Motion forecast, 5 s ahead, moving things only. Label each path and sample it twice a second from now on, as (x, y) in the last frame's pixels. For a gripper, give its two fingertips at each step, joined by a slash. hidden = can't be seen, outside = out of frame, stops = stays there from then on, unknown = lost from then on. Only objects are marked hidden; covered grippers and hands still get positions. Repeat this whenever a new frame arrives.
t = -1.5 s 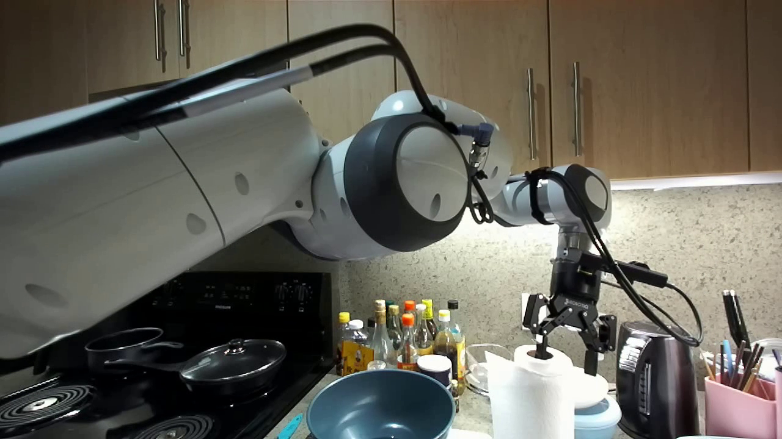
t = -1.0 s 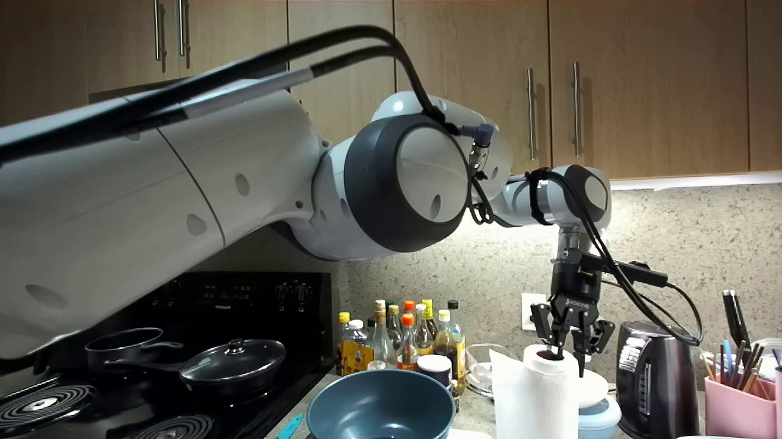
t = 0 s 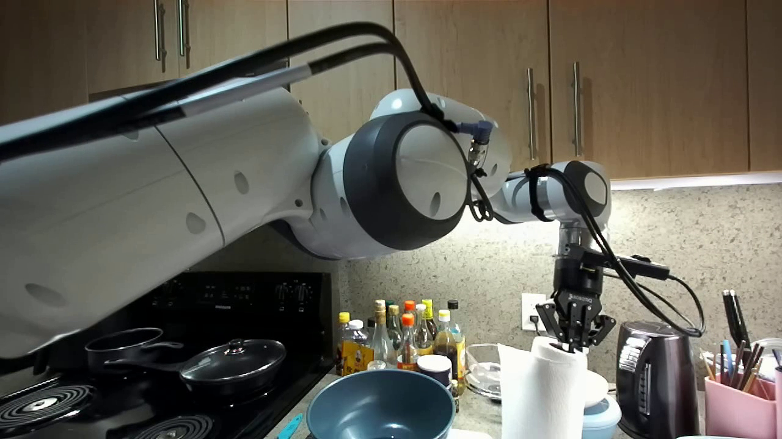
white paper towel roll: (547, 422) (549, 400) (550, 379) (547, 366) (554, 354) (556, 341) (553, 334) (552, 331) (544, 328) (528, 334) (514, 343)
gripper: (574, 371)/(569, 369) (580, 332)/(575, 331) (572, 314)/(567, 314) (565, 298)/(560, 298) (563, 282)/(558, 282) (556, 263)/(551, 264) (551, 256)/(546, 257) (551, 254)/(546, 255) (547, 241)/(542, 242) (534, 243)/(528, 244) (517, 253)/(510, 254)

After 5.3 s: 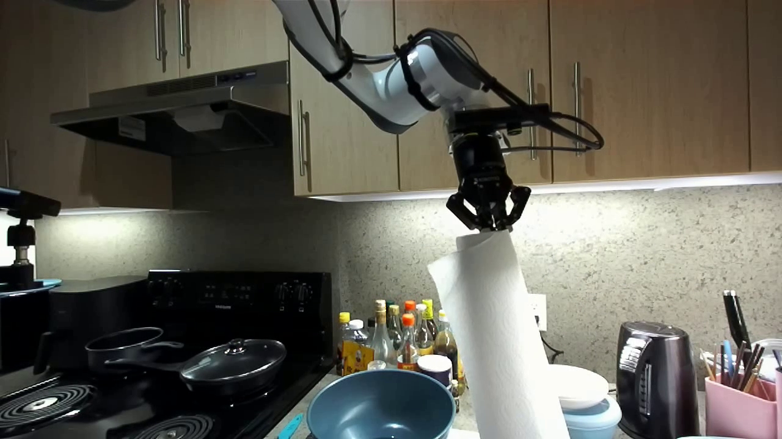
white paper towel roll: (508, 346) (501, 344) (496, 341) (494, 337) (492, 333) (489, 331) (489, 329) (497, 330) (497, 334) (463, 337) (438, 337)
gripper: (506, 252)/(500, 253) (498, 250)/(492, 251) (493, 249)/(487, 250) (489, 246)/(483, 247) (488, 244)/(483, 246) (483, 245)/(479, 246) (481, 244)/(476, 246) (491, 243)/(486, 244) (497, 243)/(491, 244) (452, 256)/(448, 258) (434, 265)/(429, 266)

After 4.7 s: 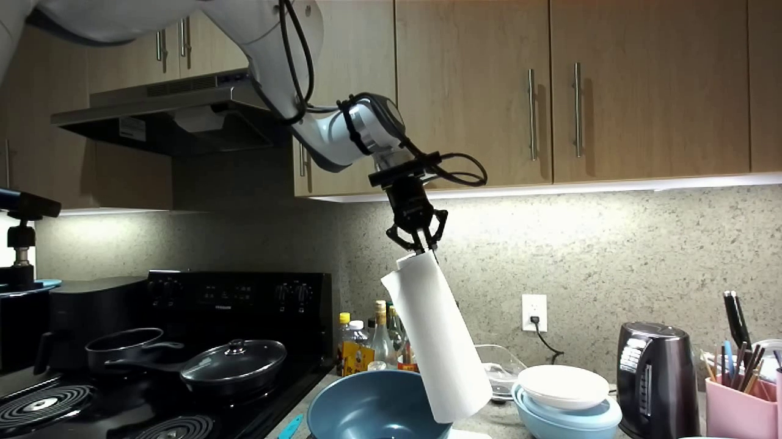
white paper towel roll: (440, 338) (437, 336) (434, 334) (423, 337) (411, 339) (395, 338) (387, 340) (386, 344) (384, 347) (389, 369) (394, 391)
gripper: (436, 263)/(432, 265) (435, 262)/(431, 264) (431, 265)/(426, 266) (427, 275)/(423, 277) (408, 273)/(404, 275) (393, 272)/(389, 273) (393, 275)/(388, 276) (391, 280)/(387, 281) (390, 282)/(386, 283) (393, 281)/(380, 284) (400, 276)/(367, 282)

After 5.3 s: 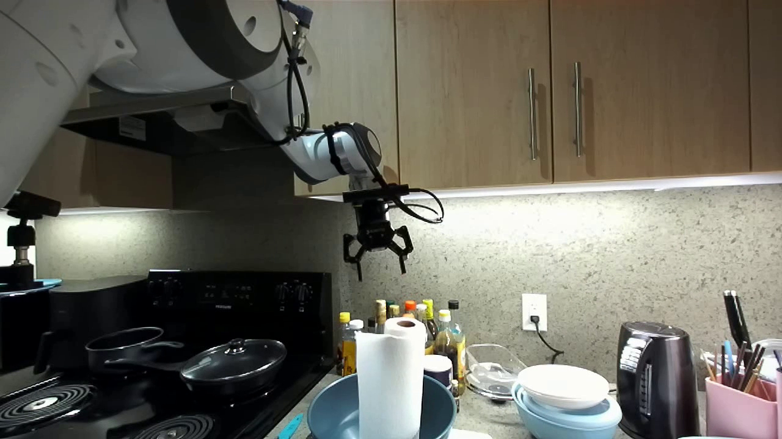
gripper: (403, 273)/(363, 280) (403, 274)/(364, 281) (404, 274)/(364, 281) (409, 274)/(369, 281) (412, 276)/(372, 283) (412, 276)/(371, 284) (413, 276)/(371, 284) (414, 284)/(371, 292) stops

